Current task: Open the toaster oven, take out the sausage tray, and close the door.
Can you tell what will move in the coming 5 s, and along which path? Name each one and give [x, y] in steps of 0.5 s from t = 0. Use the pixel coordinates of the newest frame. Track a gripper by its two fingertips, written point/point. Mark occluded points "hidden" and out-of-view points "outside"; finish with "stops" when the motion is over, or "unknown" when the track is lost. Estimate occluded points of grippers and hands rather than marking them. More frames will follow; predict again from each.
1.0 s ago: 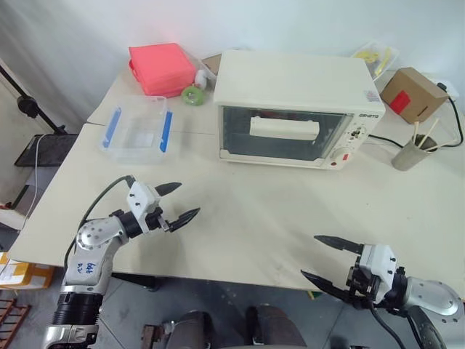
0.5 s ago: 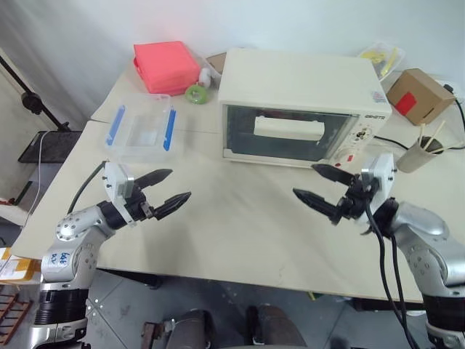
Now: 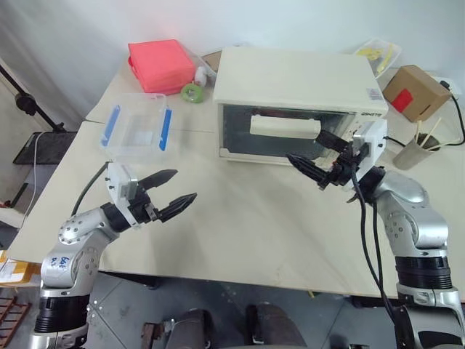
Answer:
glass toaster oven door with white handle: [282, 135] [279, 156] [280, 153] [278, 185] [273, 186] [268, 187] [266, 186] [265, 187] [257, 182] [267, 184] [264, 183]
metal baking tray: hidden [273, 122] [273, 122] [280, 123] [275, 122] [270, 122] [266, 122] [264, 121] [261, 134] [270, 152] [264, 169]
red sausage: hidden [267, 111] [267, 111] [275, 112] [269, 111] [263, 111] [260, 110] [260, 110] [254, 123] [262, 140] [254, 155]
red sausage: hidden [294, 118] [294, 118] [301, 119] [295, 118] [289, 117] [286, 117] [285, 117] [283, 133] [294, 153] [284, 166]
left gripper: [178, 171]/[198, 193] [178, 156]/[192, 170] [220, 128]/[222, 130] [240, 168]/[241, 170] [222, 174]/[231, 188] [205, 167]/[223, 190] [208, 149]/[228, 172] [216, 119]/[239, 140] [216, 113]/[238, 132] [205, 135]/[220, 149] [211, 165]/[213, 169]
right gripper: [312, 132]/[286, 154] [305, 172]/[286, 204] [308, 168]/[288, 199] [347, 220]/[322, 245] [316, 159]/[285, 187] [280, 124]/[259, 152] [265, 124]/[257, 140] [256, 124]/[256, 133] [251, 145]/[251, 151] [258, 166]/[260, 174] [252, 184]/[255, 192]

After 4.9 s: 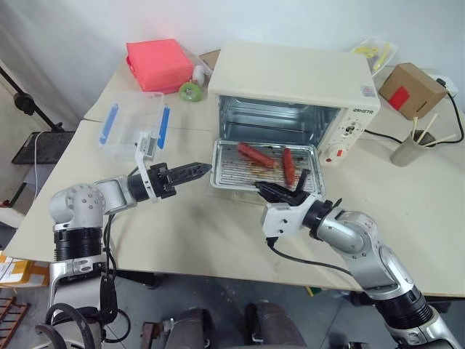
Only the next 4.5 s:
glass toaster oven door with white handle: [264, 183] [264, 183] [264, 184] [264, 184] [266, 178] [275, 146] [288, 135] [291, 135] [287, 135] [275, 134]
metal baking tray: [267, 169] [252, 169] [220, 170] [185, 172] [154, 173] [147, 176] [172, 188] [237, 202] [266, 209] [260, 213]
red sausage: [257, 155] [241, 157] [209, 167] [174, 179] [145, 186] [140, 188] [163, 198] [221, 208] [259, 209] [278, 206]
red sausage: [288, 167] [268, 165] [229, 169] [186, 176] [154, 178] [150, 180] [174, 192] [235, 204] [271, 208] [286, 201]
left gripper: [209, 164]/[212, 167] [218, 170]/[216, 174] [194, 177]/[192, 182] [162, 185]/[160, 189] [136, 190]/[137, 196] [132, 194]/[133, 199] [153, 201]/[152, 206] [210, 204]/[207, 209] [237, 204]/[234, 208] [230, 207]/[226, 210]
right gripper: [254, 183]/[257, 191] [242, 186]/[248, 194] [268, 194]/[272, 200] [303, 204]/[305, 207] [318, 203]/[318, 205] [320, 164]/[319, 168] [323, 185]/[314, 199] [349, 215]/[334, 243] [363, 229]/[343, 261] [363, 220]/[341, 250]

